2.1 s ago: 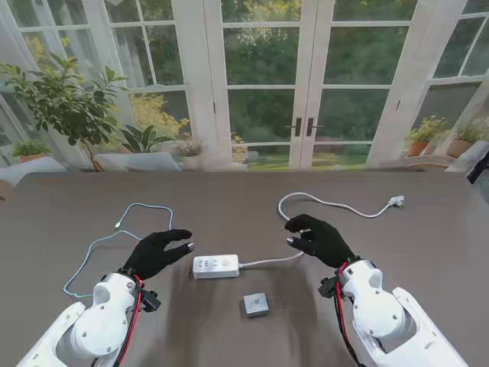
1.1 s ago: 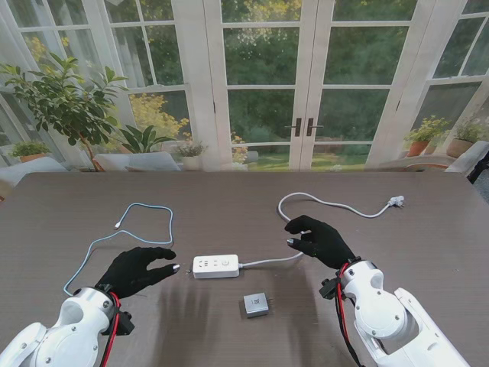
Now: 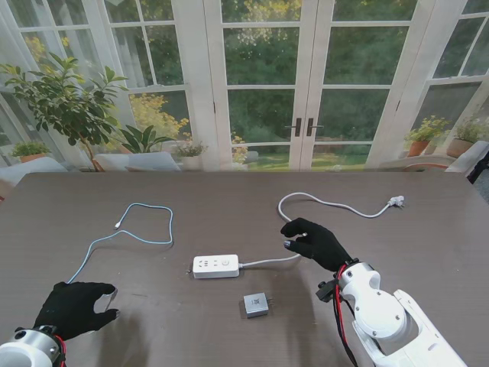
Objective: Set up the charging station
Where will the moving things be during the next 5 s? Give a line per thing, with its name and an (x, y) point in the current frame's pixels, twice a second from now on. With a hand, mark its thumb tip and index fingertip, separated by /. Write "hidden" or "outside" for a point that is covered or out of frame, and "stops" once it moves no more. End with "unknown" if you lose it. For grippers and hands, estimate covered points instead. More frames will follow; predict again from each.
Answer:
light blue USB cable: (126, 236) (126, 236) (126, 236) (126, 236) (127, 236) (127, 236) (127, 236) (128, 235) (128, 233) (132, 231) (144, 228)
left hand: (118, 313)/(115, 290) (109, 314)/(106, 284) (102, 317)/(105, 285) (97, 310)/(105, 283) (99, 307)/(109, 288) (99, 307)/(108, 286) (101, 308)/(107, 288) (104, 306)/(108, 288) (104, 304)/(109, 289) (115, 299)/(117, 289) (131, 287)/(134, 279)

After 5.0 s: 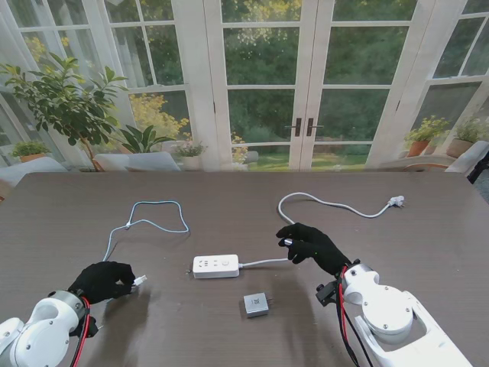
light blue USB cable: (144, 228) (152, 224) (155, 221) (158, 221) (159, 220) (160, 218) (163, 216) stops
left hand: (131, 287)/(134, 279) (151, 275)/(151, 267) (163, 269)/(162, 261) (171, 265)/(169, 257) (176, 262)/(174, 255) (179, 257)/(178, 252) (182, 251)/(181, 248) (180, 267)/(179, 262) (184, 267)/(183, 264) (187, 268)/(187, 263) (190, 268)/(190, 263)

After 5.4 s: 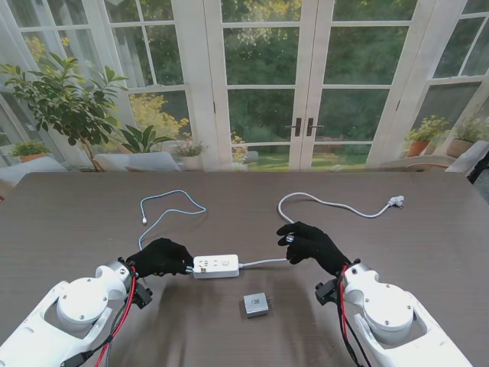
left hand: (192, 269)/(193, 262) (194, 270)/(193, 264) (193, 269)/(192, 263) (189, 268)/(189, 261) (189, 262)/(188, 255) (191, 260)/(189, 253) (193, 259)/(191, 252) (195, 260)/(193, 254) stops
right hand: (287, 239)/(277, 233) (287, 239)/(277, 233) (287, 239)/(277, 233) (283, 248)/(274, 240) (274, 281)/(267, 260) (270, 308)/(258, 280) (264, 320)/(254, 286) (259, 318)/(253, 285) (257, 318)/(252, 288) (255, 320)/(252, 292) (254, 320)/(252, 294)

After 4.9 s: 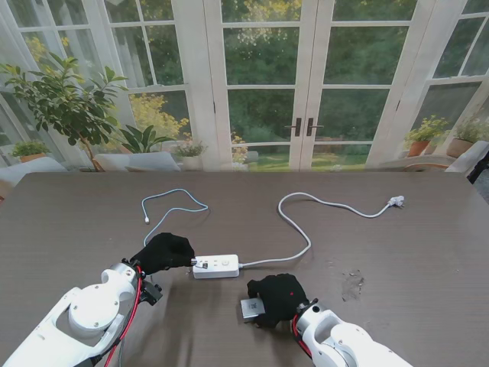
grey USB wall charger: (253, 309) (253, 299) (247, 287) (241, 276) (238, 270) (237, 267) stops
left hand: (196, 261)/(194, 255) (198, 261)/(196, 255) (201, 260)/(199, 253) (206, 260)/(204, 253) (210, 261)/(209, 254) (212, 260)/(211, 253) (213, 258)/(212, 252) (214, 257)/(213, 251) stops
right hand: (254, 321)/(251, 295) (253, 313)/(253, 287) (245, 302)/(247, 276) (238, 290)/(242, 266) (236, 284)/(241, 260) (236, 280)/(241, 257) (234, 278)/(240, 256) stops

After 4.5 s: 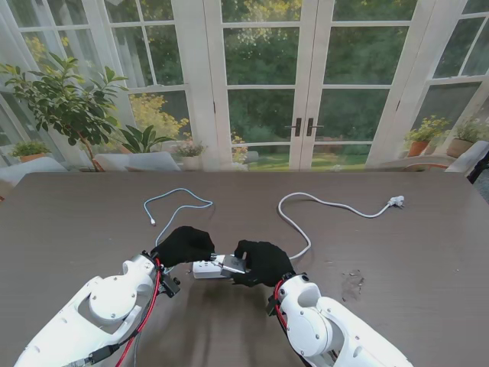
left hand: (215, 256)/(214, 249) (218, 256)/(216, 249) (219, 253)/(218, 248) (215, 261)/(218, 253) (217, 259)/(217, 251) (217, 261)/(217, 251) (218, 261)/(216, 251) (218, 261)/(216, 251) (220, 260)/(218, 251) (222, 261)/(219, 252) (222, 265)/(220, 254)

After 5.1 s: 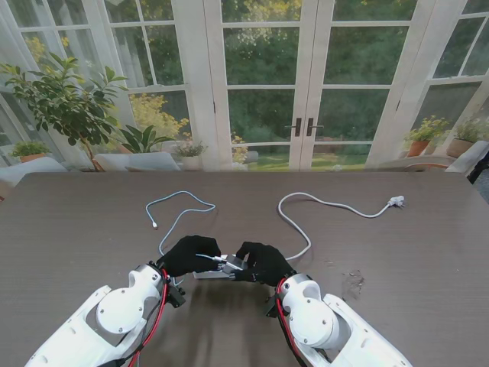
left hand: (222, 266)/(220, 255) (220, 263)/(220, 253) (216, 264)/(219, 253) (218, 264)/(214, 256) (215, 265)/(214, 259) (215, 273)/(212, 261) (213, 275)/(209, 261) (212, 275)/(209, 260) (213, 274)/(210, 259) stops

